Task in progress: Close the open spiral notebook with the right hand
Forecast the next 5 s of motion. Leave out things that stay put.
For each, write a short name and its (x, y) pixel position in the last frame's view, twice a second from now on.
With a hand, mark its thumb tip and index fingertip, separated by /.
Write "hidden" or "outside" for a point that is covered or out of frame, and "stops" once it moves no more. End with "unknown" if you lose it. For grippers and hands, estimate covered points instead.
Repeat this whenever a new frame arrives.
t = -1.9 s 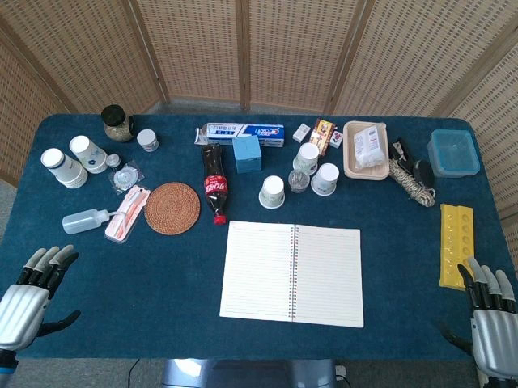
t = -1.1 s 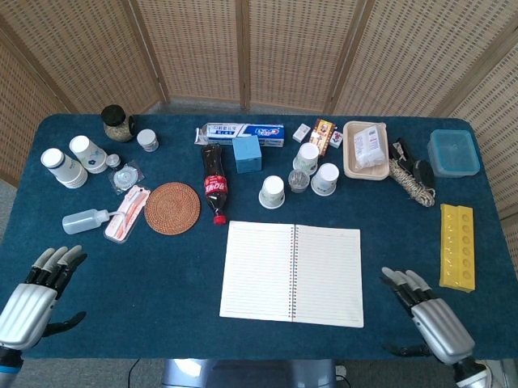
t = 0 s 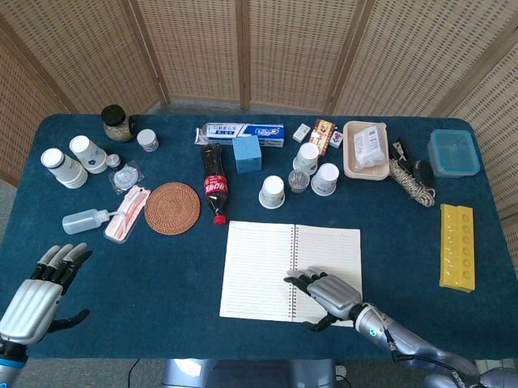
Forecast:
white spiral notebook: (293, 274) (295, 275) (312, 282) (319, 286) (323, 288) (323, 288) (327, 291) (335, 296) (347, 304) stops
left robot hand: (89, 310)/(91, 251) (87, 313)/(90, 252) (92, 314)/(96, 253) (96, 314)/(100, 254) (97, 314)/(102, 254) (96, 315)/(100, 254) (97, 316)/(100, 255) (100, 317)/(103, 256) (102, 318)/(105, 257) (100, 317)/(104, 256) (104, 314)/(108, 253)
right robot hand: (303, 323)/(284, 279) (312, 328)/(292, 284) (333, 340)/(313, 294) (351, 354)/(331, 305) (353, 349)/(336, 300) (345, 337)/(330, 292) (351, 343)/(337, 297) (367, 355)/(355, 308) (379, 365)/(367, 318) (381, 360)/(371, 309) (401, 372)/(395, 321)

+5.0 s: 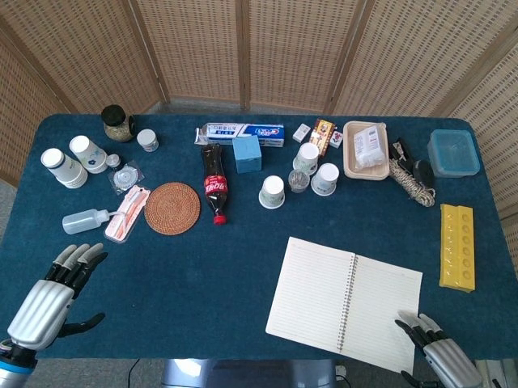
white spiral notebook: (347, 304) (347, 304) (347, 304) (343, 302) (330, 291) (313, 277) (286, 267) (275, 263) (271, 262) stops
left robot hand: (104, 314)/(108, 253) (108, 314)/(111, 253) (106, 314)/(108, 252) (104, 313)/(105, 252) (100, 313)/(100, 251) (96, 312)/(93, 249) (91, 310)/(86, 248) (88, 309)/(82, 246) stops
right robot hand: (401, 372)/(395, 321) (405, 382)/(401, 330) (407, 370)/(397, 323) (403, 366)/(390, 339) (394, 350)/(378, 299) (372, 324)/(358, 266) (328, 307)/(305, 251) (286, 296)/(258, 247) (257, 289)/(230, 244) (263, 270)/(236, 224) (291, 260)/(266, 212)

